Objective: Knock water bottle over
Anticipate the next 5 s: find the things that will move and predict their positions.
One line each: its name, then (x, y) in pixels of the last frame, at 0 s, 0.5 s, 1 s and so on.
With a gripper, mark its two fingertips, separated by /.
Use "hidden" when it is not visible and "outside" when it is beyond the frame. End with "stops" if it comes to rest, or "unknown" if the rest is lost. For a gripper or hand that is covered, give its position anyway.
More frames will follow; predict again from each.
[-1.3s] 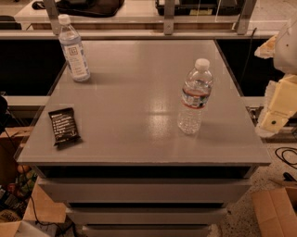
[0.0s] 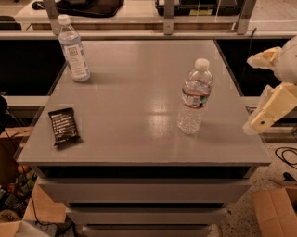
clear water bottle with red-edged label: (195, 98) (195, 98) (195, 98) (195, 98) (195, 98) (195, 98) (195, 98) (194, 97) (194, 94) (195, 91) (196, 86)
robot gripper with yellow fingers: (246, 131)/(248, 61) (237, 134)/(238, 70) (229, 138)/(228, 78) (221, 138)/(219, 83) (216, 134)/(212, 81) (211, 130)/(206, 78) (206, 125)/(203, 78) (197, 116)/(199, 83) (193, 108)/(197, 85) (193, 104)/(198, 84) (196, 100)/(199, 78)

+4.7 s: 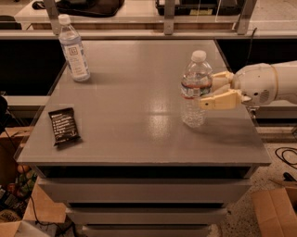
clear water bottle with red-edged label: (196, 90) (196, 87) (196, 91) (194, 95) (194, 95) (190, 98) (184, 101) (177, 103) (172, 104) (169, 105) (168, 105)
robot gripper with yellow fingers: (194, 103)/(199, 82) (196, 100)/(198, 78) (197, 101)/(195, 80) (195, 104)/(191, 83) (194, 106)/(191, 85) (192, 109)/(188, 87) (187, 112)/(182, 90) (181, 114)/(176, 92) (177, 115)/(172, 93) (174, 116)/(169, 94) (173, 116)/(167, 94)

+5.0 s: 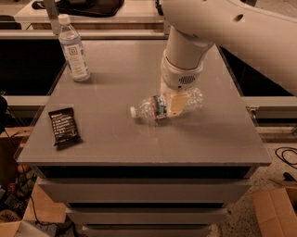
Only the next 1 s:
clear water bottle with red-edged label: (168, 105) (167, 97) (166, 96)
robot gripper with yellow fingers: (173, 116)/(167, 94) (182, 132)/(162, 77) (183, 132)/(162, 78)

